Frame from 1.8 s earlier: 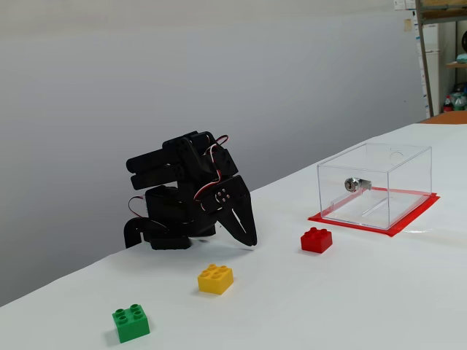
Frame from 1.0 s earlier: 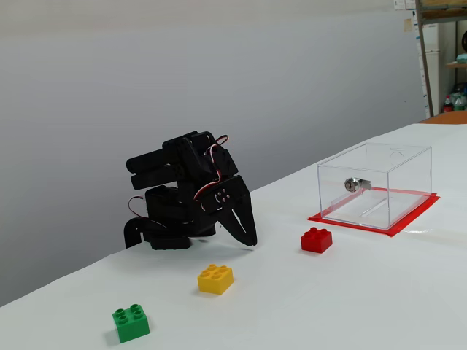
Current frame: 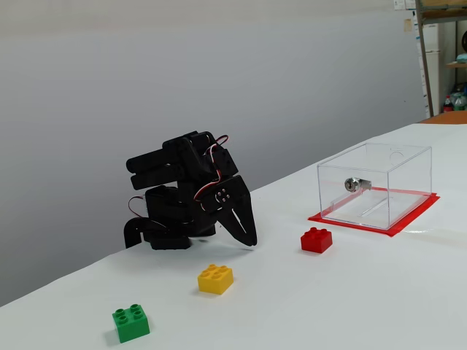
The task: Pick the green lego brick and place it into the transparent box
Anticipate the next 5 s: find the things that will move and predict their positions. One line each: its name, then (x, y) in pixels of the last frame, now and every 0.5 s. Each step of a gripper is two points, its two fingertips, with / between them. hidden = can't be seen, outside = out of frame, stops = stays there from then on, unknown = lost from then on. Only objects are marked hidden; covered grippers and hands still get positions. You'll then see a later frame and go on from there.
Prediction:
gripper: (253, 243)/(253, 243) (253, 243)/(253, 243) (260, 237)/(260, 237) (254, 214)/(254, 214) (207, 226)/(207, 226) (173, 254)/(173, 254) (148, 283)/(140, 283) (148, 293)/(96, 299) (153, 311)/(96, 320) (153, 320)/(96, 329) (153, 322)/(108, 329)

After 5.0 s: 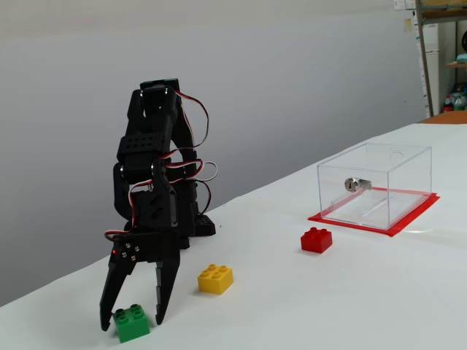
green lego brick: (131, 324) (143, 316) (172, 256) (208, 196) (264, 140) (295, 114) (320, 102) (339, 101) (350, 113) (362, 126) (370, 170)
gripper: (153, 322)/(108, 329) (153, 323)/(129, 326) (165, 288)/(140, 290) (226, 212)/(202, 215) (286, 155)/(270, 157) (316, 126)/(307, 130) (330, 108)/(332, 111) (337, 106)/(344, 108) (357, 127)/(364, 129) (354, 134)/(363, 137) (354, 134)/(369, 139)

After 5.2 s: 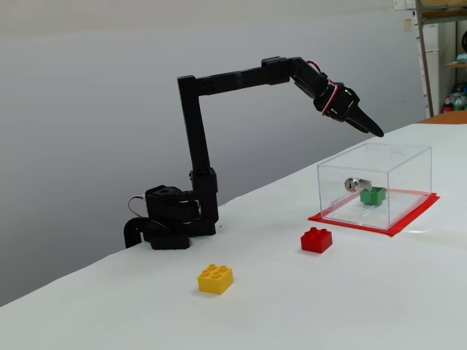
gripper: (354, 134)/(369, 139) (355, 135)/(365, 138) (361, 124)/(361, 124) (345, 117)/(345, 117) (313, 131)/(313, 131) (279, 152)/(279, 152) (259, 177)/(259, 177) (267, 207)/(267, 207) (265, 241)/(265, 241) (258, 245)/(258, 245) (248, 247)/(248, 247)

